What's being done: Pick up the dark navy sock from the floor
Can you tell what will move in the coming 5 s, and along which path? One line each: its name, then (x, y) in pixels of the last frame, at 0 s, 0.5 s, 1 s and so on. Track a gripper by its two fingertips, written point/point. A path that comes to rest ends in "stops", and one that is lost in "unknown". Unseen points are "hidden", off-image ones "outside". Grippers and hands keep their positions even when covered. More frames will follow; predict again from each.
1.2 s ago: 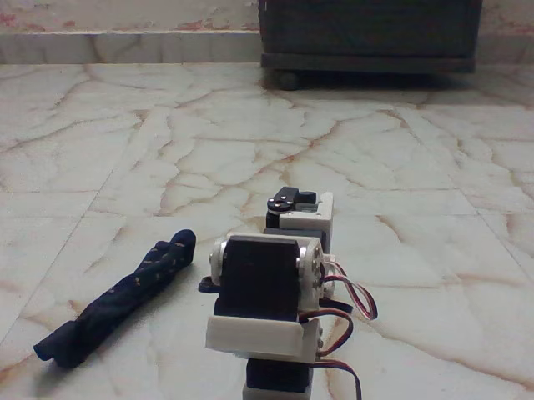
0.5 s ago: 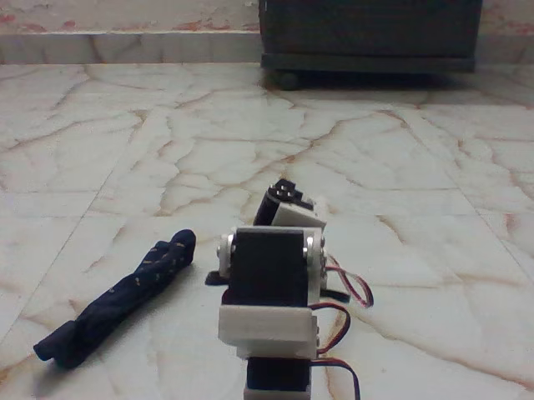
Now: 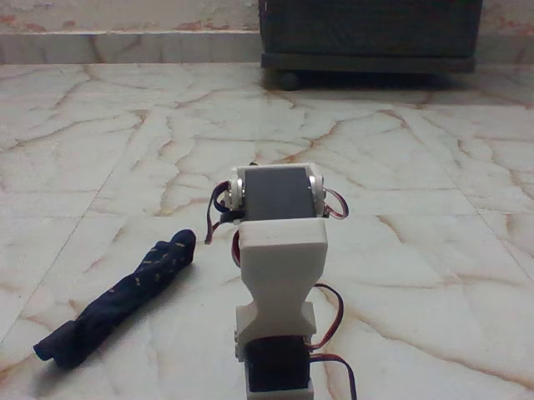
dark navy sock: (119, 300) (119, 300) (119, 300) (119, 300) (117, 301) (121, 297) (157, 273) (217, 247) (257, 230) (297, 213) (323, 202)
gripper: (263, 230)/(263, 230) (218, 289)/(209, 280) (163, 301)/(156, 292) (130, 330)/(123, 321) (120, 346)/(116, 339) (124, 345)/(124, 345) (168, 275)/(168, 275) (248, 242)/(247, 242) (310, 206)/(310, 206) (306, 200)/(306, 200) (299, 185)/(299, 185)

